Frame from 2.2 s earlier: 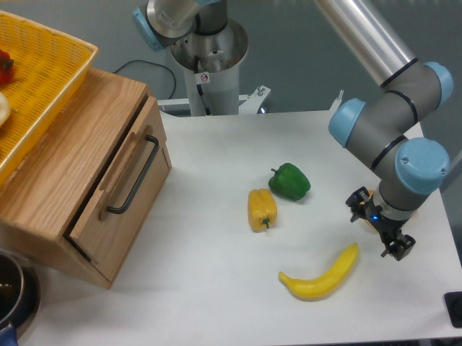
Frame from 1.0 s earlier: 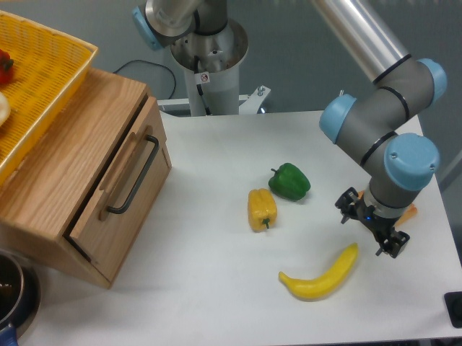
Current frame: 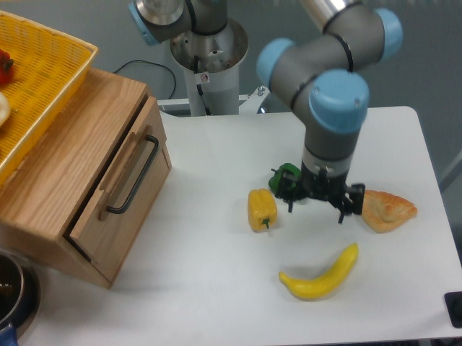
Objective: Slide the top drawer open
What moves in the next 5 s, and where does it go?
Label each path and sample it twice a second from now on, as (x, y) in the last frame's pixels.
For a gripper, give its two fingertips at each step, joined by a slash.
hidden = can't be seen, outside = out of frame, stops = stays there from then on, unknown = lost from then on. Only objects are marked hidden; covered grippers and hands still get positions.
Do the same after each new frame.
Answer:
gripper: (339, 218)/(293, 208) (274, 184)/(226, 178) (210, 155)/(161, 148) (212, 168)/(164, 161) (212, 192)/(166, 184) (193, 186)/(146, 177) (182, 184)/(136, 174) (182, 184)/(137, 173) (181, 184)/(137, 173) (183, 184)/(139, 173) (191, 186)/(147, 175)

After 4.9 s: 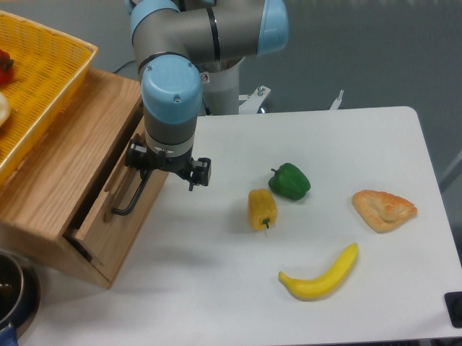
wooden top drawer with black handle: (79, 169) (86, 172) (98, 176) (110, 180) (123, 184) (137, 190) (149, 194) (157, 197) stops
gripper: (190, 186)/(147, 175) (198, 188)/(154, 177) (211, 189)/(168, 177) (222, 193)/(179, 181) (233, 195)/(190, 183) (250, 197)/(206, 185) (261, 196)/(217, 186) (271, 198)/(227, 188) (269, 196)/(224, 185) (271, 191)/(224, 180) (311, 190)/(264, 175)

